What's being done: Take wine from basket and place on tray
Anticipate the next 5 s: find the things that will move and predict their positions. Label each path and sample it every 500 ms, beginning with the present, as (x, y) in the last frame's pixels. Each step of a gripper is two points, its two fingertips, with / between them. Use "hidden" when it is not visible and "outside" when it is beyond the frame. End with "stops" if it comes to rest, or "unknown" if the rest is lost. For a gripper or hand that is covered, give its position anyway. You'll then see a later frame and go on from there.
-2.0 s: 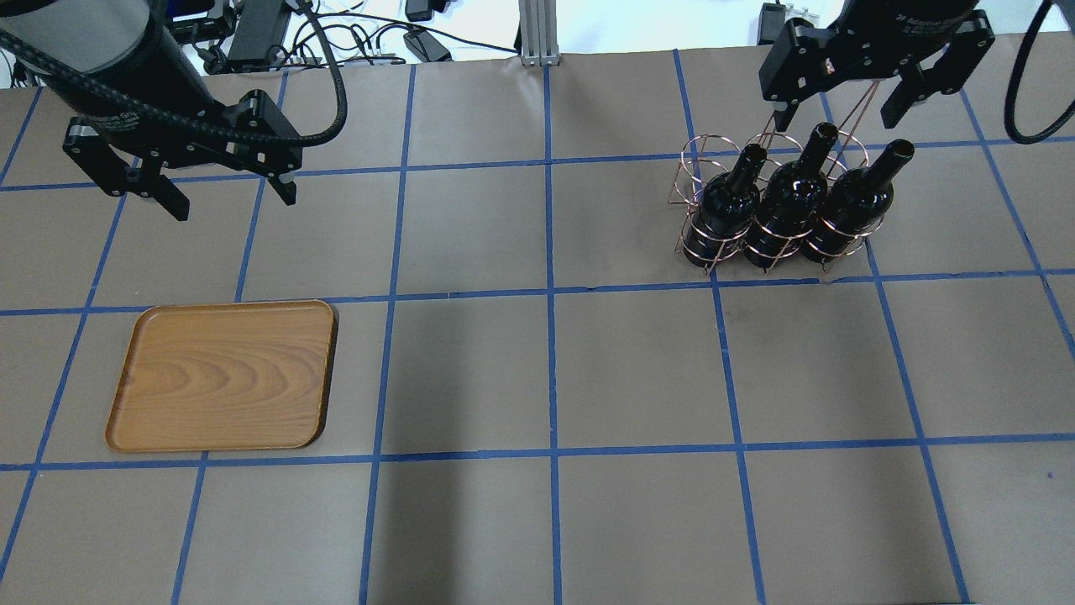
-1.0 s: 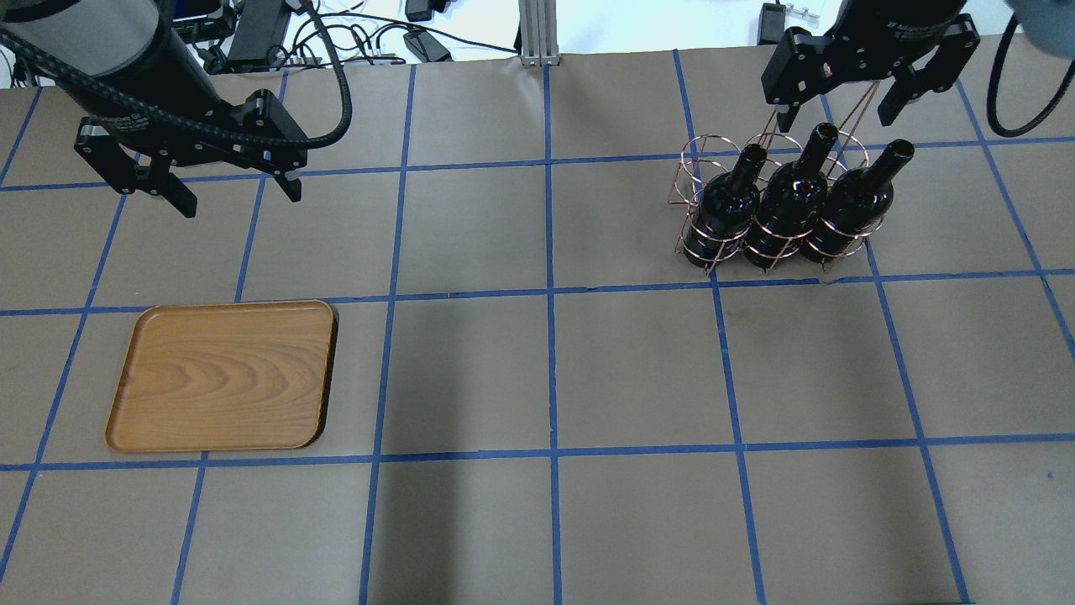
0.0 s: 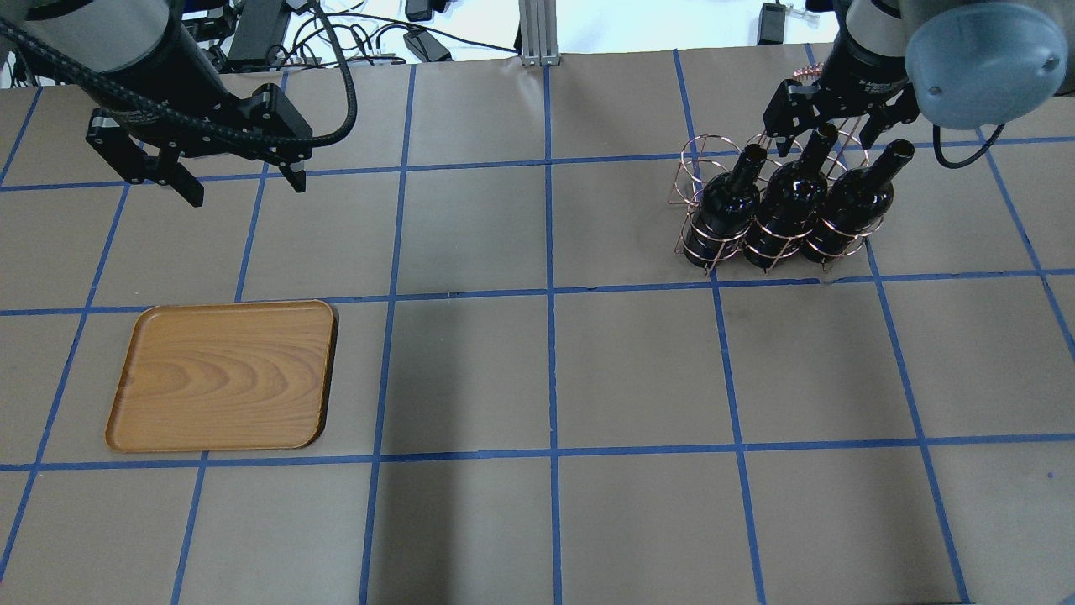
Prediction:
dark wine bottle: (789, 202) (789, 202) (790, 201) (793, 194) (802, 183) (824, 165) (696, 218) (579, 262) (489, 283) (463, 308) (461, 320)
robot's left gripper: (204, 192)/(298, 178) (204, 192)/(299, 179) (211, 195)/(303, 182) (215, 190)/(306, 177) (218, 179)/(308, 166) (218, 178)/(308, 166) (212, 175)/(304, 163) (210, 174)/(302, 161) (201, 172)/(294, 163) (188, 171)/(280, 161) (173, 169)/(266, 161)
robot's right gripper: (787, 145)/(864, 138) (784, 149)/(856, 142) (793, 154)/(840, 149) (802, 154)/(828, 152) (817, 119)/(845, 116) (846, 91)/(881, 89) (720, 142)/(758, 143) (568, 199)/(601, 204) (472, 232)/(500, 238) (447, 270)/(472, 275) (446, 274)/(471, 279)

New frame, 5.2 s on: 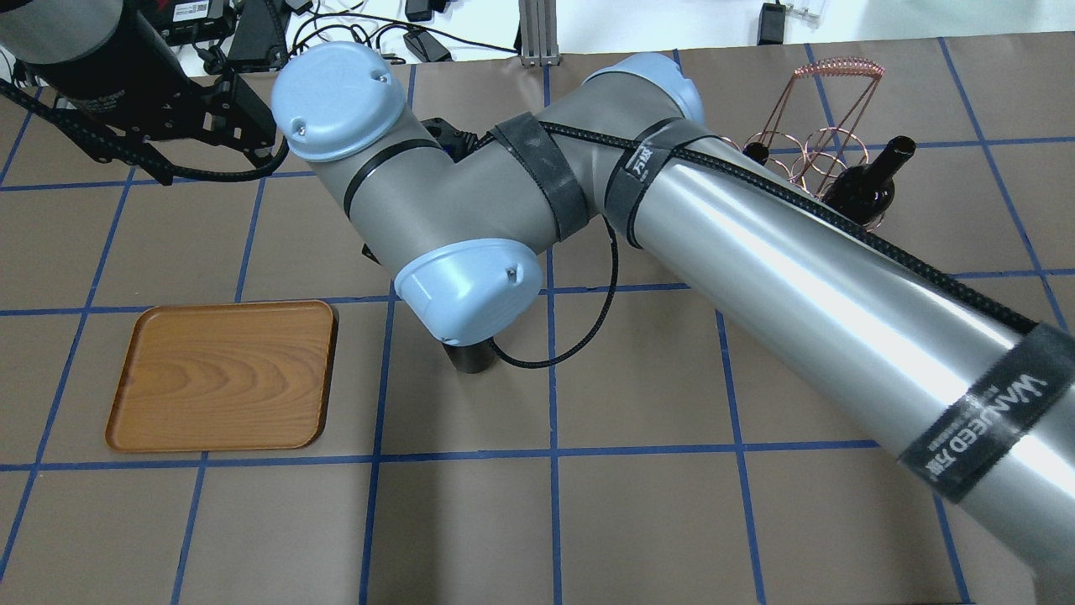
dark wine bottle: (462, 323) (462, 323) (462, 323) (462, 323) (462, 323) (464, 323) (392, 305) (290, 302) (212, 331) (170, 359) (170, 358)
robot's left gripper: (173, 170)/(266, 161) (180, 172)/(272, 164) (238, 180)/(326, 165) (348, 221)/(430, 206) (400, 274)/(473, 264) (434, 282)/(465, 278) (364, 261)/(392, 259) (198, 259)/(226, 260) (97, 317)/(123, 318) (90, 316)/(117, 316) (52, 290)/(128, 290)
robot's right gripper: (448, 273)/(473, 279) (447, 265)/(488, 274) (493, 188)/(573, 198) (656, 140)/(749, 133) (712, 142)/(809, 130) (726, 141)/(822, 128) (737, 135)/(833, 121) (767, 132)/(865, 118) (778, 131)/(876, 117) stops

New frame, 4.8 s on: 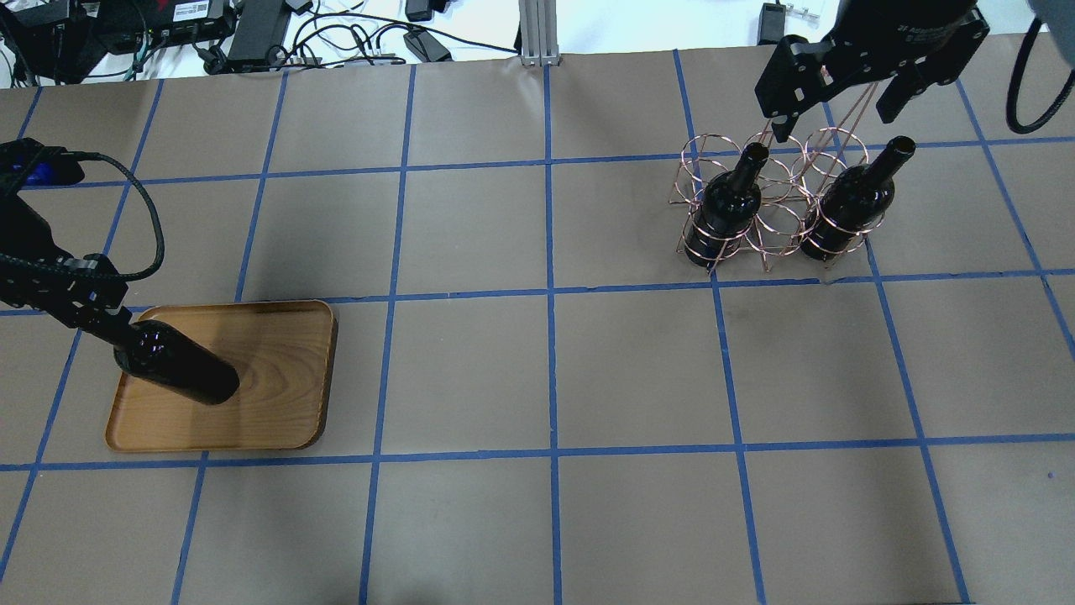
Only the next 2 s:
robot's left gripper: (70, 309)/(126, 310) (61, 251)/(142, 247) (123, 192)/(216, 181) (151, 188)/(246, 178) (152, 184)/(248, 173)

